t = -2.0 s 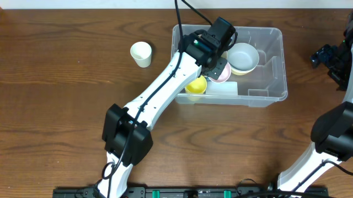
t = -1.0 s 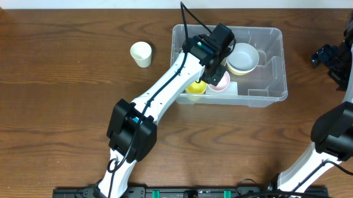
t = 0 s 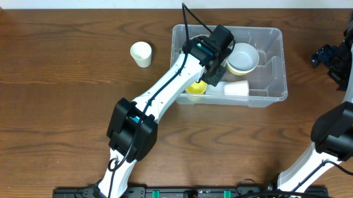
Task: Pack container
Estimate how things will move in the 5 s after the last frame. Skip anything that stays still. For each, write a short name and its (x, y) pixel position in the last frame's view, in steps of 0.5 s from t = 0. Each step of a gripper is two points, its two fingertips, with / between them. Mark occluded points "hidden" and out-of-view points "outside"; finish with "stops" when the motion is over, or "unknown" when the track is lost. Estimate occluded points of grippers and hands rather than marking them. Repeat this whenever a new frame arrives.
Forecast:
robot's left gripper: (209, 75)/(211, 76) (206, 69)/(214, 75) (236, 67)/(248, 82) (226, 64)/(247, 81) (220, 64)/(246, 76) (200, 50)/(227, 60) (71, 50)/(101, 35) (54, 66)/(80, 47) (54, 67)/(80, 48) (55, 69)/(82, 50) (57, 70)/(83, 52)
robot's right gripper: (316, 68)/(338, 88) (316, 68)/(338, 88) (316, 68)/(338, 88) (316, 68)/(338, 88) (316, 68)/(338, 88) (316, 68)/(338, 88) (316, 66)/(338, 87) (295, 44)/(312, 65) (258, 38)/(282, 51) (249, 58)/(276, 66) (228, 72)/(254, 78)

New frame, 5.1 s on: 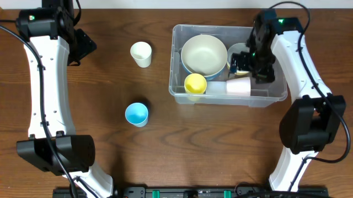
pink cup: (239, 87) (239, 87) (238, 87) (236, 82) (234, 75) (234, 73) (234, 75) (234, 74) (238, 73) (244, 75) (239, 80)
robot's right gripper: (229, 77)/(254, 83) (228, 86)/(252, 92) (233, 87)/(247, 90) (234, 84)/(243, 86) (239, 85)/(239, 85) (239, 81)/(242, 82) (230, 72)/(248, 76) (232, 68)/(244, 71) (236, 67)/(236, 67) (237, 74)/(237, 74) (227, 81)/(227, 81)

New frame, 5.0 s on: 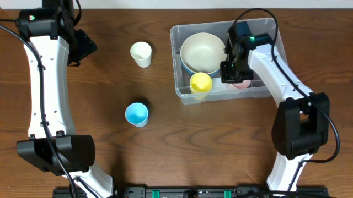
cream cup: (141, 54) (141, 54) (141, 54) (141, 54) (141, 54) (141, 54) (141, 54) (141, 54) (136, 52) (130, 29) (185, 48)
robot's left gripper: (56, 70)/(83, 53) (56, 70)/(83, 53) (56, 70)/(83, 52) (56, 69)/(83, 51) (70, 73)/(98, 60) (83, 57)/(109, 45) (112, 56)/(136, 47) (115, 63)/(137, 54) (127, 60)/(127, 60) (119, 31)/(120, 31) (211, 46)/(211, 46)
robot's right gripper: (227, 81)/(227, 81) (220, 83)/(237, 83) (221, 60)/(245, 59) (295, 39)/(325, 54) (318, 61)/(343, 81) stops

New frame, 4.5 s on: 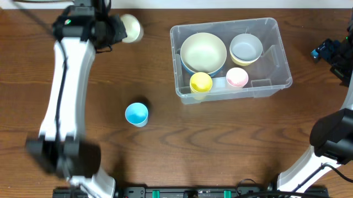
cream cup: (130, 29) (185, 48) (230, 64) (234, 67) (234, 67) (234, 71) (235, 76) stops
robot's left gripper: (119, 31)/(120, 31) (211, 46)/(211, 46) (217, 58)/(218, 58) (224, 61)/(224, 62) (225, 61)/(225, 61) (225, 63)/(225, 64) (224, 63)/(226, 64) (188, 43)/(213, 52) (74, 69)/(105, 55) (87, 108)/(111, 90) (101, 117)/(126, 103)

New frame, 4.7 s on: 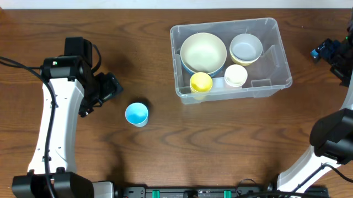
blue cup: (137, 114) (137, 114) (137, 114) (137, 114) (134, 103) (130, 49) (220, 44) (230, 59) (232, 66) (232, 70) (232, 74)
robot's left gripper: (94, 109)/(117, 92) (109, 119)/(133, 106) (113, 128)/(136, 115) (118, 126)/(134, 117) (126, 120)/(126, 120) (123, 49)/(124, 48) (208, 42)/(209, 43) (221, 58)/(222, 59) (220, 63)/(220, 63) (222, 67)/(222, 67) (221, 70)/(222, 70)

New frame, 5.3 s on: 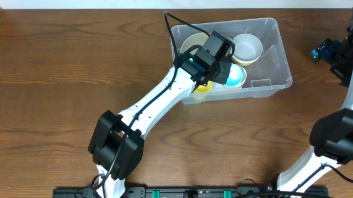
robot's left gripper: (219, 69)/(223, 70) (205, 64)/(231, 72) (126, 55)/(158, 54) (113, 108)/(145, 106) (115, 102)/(147, 103) (120, 92)/(148, 98) (109, 104)/(137, 110) (103, 110)/(131, 113) stops

